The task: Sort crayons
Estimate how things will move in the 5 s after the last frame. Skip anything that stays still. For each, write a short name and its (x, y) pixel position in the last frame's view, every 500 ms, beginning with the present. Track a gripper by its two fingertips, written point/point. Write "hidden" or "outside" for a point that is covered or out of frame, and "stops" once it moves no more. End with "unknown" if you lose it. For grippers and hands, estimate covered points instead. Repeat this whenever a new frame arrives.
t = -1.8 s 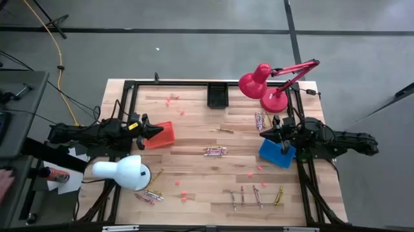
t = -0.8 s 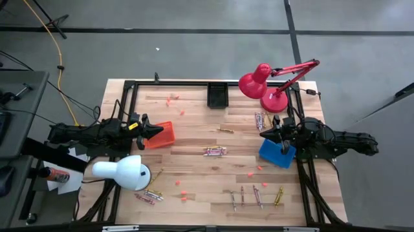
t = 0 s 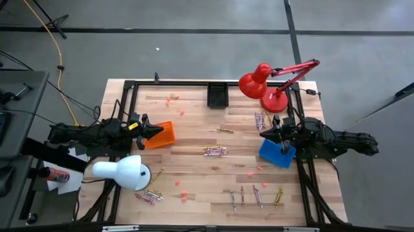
robot's right gripper: (259, 135)/(259, 135) (259, 135)/(259, 135) (266, 120)/(266, 120) (265, 155)/(265, 154) (272, 193)/(275, 192) (280, 198)/(284, 197) (282, 197)/(286, 196) (280, 196)/(284, 196) (277, 196)/(281, 195) stops

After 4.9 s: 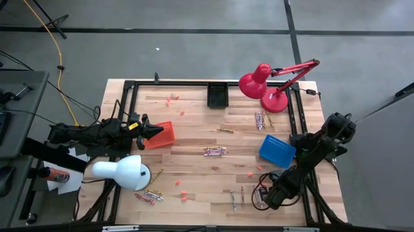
yellow crayon: hidden hidden hidden (224, 149) (216, 139) (217, 138) (219, 132) (213, 129) (208, 126) hidden hidden
robot's left gripper: (164, 129)/(164, 129) (164, 129)/(164, 129) (164, 129)/(164, 129) (164, 129)/(164, 129) (161, 123)/(161, 124) (167, 133)/(167, 133) (179, 115)/(179, 115) (187, 116)/(187, 116) (183, 111)/(183, 111) stops
robot's right gripper: (277, 195)/(280, 194) (279, 193)/(279, 193) (255, 174)/(255, 174) (217, 139)/(217, 139) (216, 135)/(216, 135) (217, 138)/(217, 138) (219, 130)/(219, 129) (218, 124)/(218, 123) (207, 125)/(207, 124) (217, 100)/(217, 99) (217, 97)/(218, 96)

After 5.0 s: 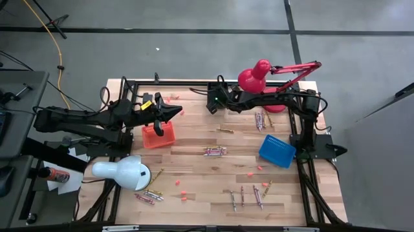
robot's left gripper: (183, 108)/(183, 108) (183, 108)/(183, 108) (183, 109)/(183, 109) (184, 110)/(184, 110) (184, 111)/(184, 111) (183, 110)/(183, 110) (183, 108)/(183, 108) (188, 110)/(188, 110) (194, 114)/(194, 115) (187, 108)/(187, 108) (186, 107)/(186, 107)
robot's right gripper: (217, 97)/(218, 96) (212, 104)/(216, 99) (224, 127)/(226, 122) (230, 133)/(232, 128) (227, 135)/(228, 129) (229, 135)/(229, 132) (232, 136)/(232, 136) (215, 124)/(215, 124) (214, 122)/(214, 122) (213, 112)/(213, 112) (218, 99)/(218, 99)

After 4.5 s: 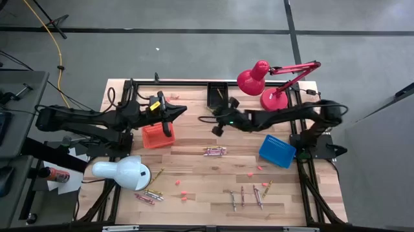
yellow crayon: hidden hidden hidden (269, 120) (269, 120) hidden (269, 120) (269, 120) (269, 119) (262, 117) (243, 122)
robot's right gripper: (213, 112)/(213, 112) (218, 99)/(218, 99) (218, 102)/(219, 99) (213, 109)/(216, 102) (243, 133)/(246, 127) (271, 119)/(276, 118) (268, 120)/(273, 118) (269, 122)/(274, 120) (273, 124)/(273, 124) (270, 122)/(270, 122) (237, 126)/(237, 126)

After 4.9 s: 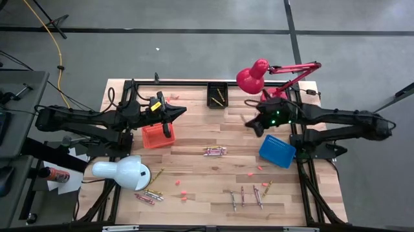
yellow crayon: (245, 122) (233, 121) (220, 122) (206, 131) (200, 135) hidden hidden hidden hidden hidden hidden
robot's left gripper: (187, 109)/(187, 109) (187, 109)/(187, 109) (187, 109)/(187, 109) (187, 109)/(187, 109) (182, 103)/(182, 103) (173, 97)/(173, 97) (173, 97)/(173, 97) (173, 97)/(173, 97) (172, 95)/(172, 95) stops
robot's right gripper: (245, 125)/(245, 125) (229, 122)/(229, 122) (221, 119)/(221, 119) (214, 99)/(214, 99) (203, 128)/(204, 127) (199, 134)/(204, 126) (201, 132)/(206, 127) (205, 136)/(208, 133) (207, 128)/(207, 128) (220, 125)/(220, 124) (211, 107)/(211, 107)

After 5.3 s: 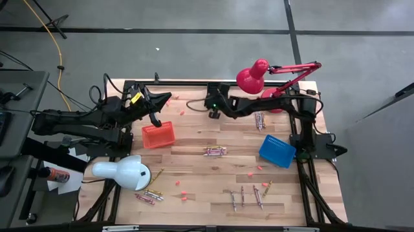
yellow crayon: (157, 177) (157, 177) (157, 177) (157, 177) (157, 177) (157, 177) (157, 177) (157, 177) (157, 176) (157, 175) (185, 141)
robot's left gripper: (171, 93)/(172, 93) (171, 93)/(171, 93) (171, 93)/(171, 93) (173, 96)/(173, 96) (182, 120)/(184, 125) (165, 156)/(171, 162) (158, 169)/(164, 175) (156, 169)/(162, 175) (157, 171)/(161, 175) (161, 171)/(161, 171) (186, 144)/(186, 144)
robot's right gripper: (212, 96)/(212, 96) (214, 94)/(216, 92) (205, 110)/(208, 104) (222, 144)/(221, 137) (238, 130)/(239, 123) (239, 133)/(241, 127) (238, 132)/(240, 126) (238, 132)/(240, 125) (238, 132)/(240, 125) (238, 132)/(240, 125) (231, 128)/(233, 122)

